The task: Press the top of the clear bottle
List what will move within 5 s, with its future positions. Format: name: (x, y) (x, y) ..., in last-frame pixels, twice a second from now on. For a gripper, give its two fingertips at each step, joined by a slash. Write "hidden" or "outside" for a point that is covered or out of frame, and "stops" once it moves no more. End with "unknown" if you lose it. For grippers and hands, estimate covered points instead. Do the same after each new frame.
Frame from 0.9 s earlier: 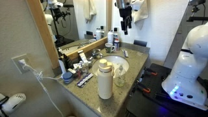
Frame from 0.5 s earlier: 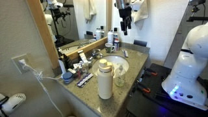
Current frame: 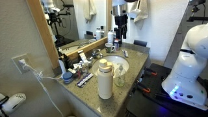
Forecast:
gripper: (124, 39)/(120, 44) (121, 52)/(117, 57) (122, 58)/(119, 63) (120, 59)/(119, 60) (119, 58)/(119, 58) (121, 60)/(120, 60) (122, 63)/(122, 63) stops

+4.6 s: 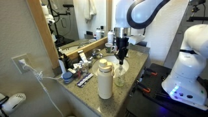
gripper: (121, 64)/(121, 64) (121, 64)/(121, 64) (121, 65)/(121, 65) (121, 65)/(121, 65) (121, 65)/(121, 65) (121, 65)/(121, 65) (121, 65)/(121, 65) (121, 65)/(121, 65) (121, 64)/(121, 64) (120, 62)/(120, 62) (119, 55)/(119, 55)

